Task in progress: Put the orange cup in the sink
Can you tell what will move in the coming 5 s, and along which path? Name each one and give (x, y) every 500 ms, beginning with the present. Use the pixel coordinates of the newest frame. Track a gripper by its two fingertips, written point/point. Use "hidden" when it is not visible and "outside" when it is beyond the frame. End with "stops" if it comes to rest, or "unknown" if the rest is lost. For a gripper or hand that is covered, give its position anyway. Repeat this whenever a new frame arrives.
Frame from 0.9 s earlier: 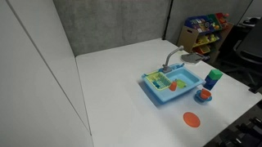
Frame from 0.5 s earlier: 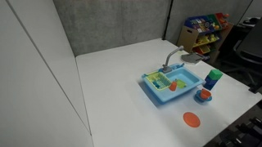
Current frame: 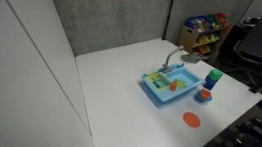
small orange cup: (173, 86) (173, 86) (173, 86) (173, 86) (173, 86) (173, 86) (173, 86) (173, 86) (173, 86) (173, 85) (176, 78)
gripper: outside (250, 49)/(234, 55) (216, 56)/(201, 60) (197, 67)/(184, 70) (193, 70)/(180, 73) (193, 74)/(180, 77) (189, 80)/(177, 83) (184, 81)/(172, 84) (182, 82)/(170, 85) (178, 84)/(173, 86) (177, 75)/(173, 77)

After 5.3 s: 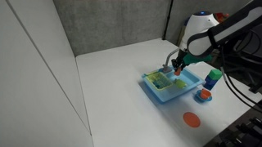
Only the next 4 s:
small orange cup: (178, 71) (185, 69) (187, 72) (187, 75) (186, 78) stops
gripper: (181, 70)/(176, 71) (188, 68)/(183, 69) (191, 71)/(186, 71) (189, 75)/(185, 75) (192, 73)/(182, 73) (197, 65)/(184, 65) (208, 58)/(195, 61) (221, 46)/(208, 51) (238, 29)/(226, 34)

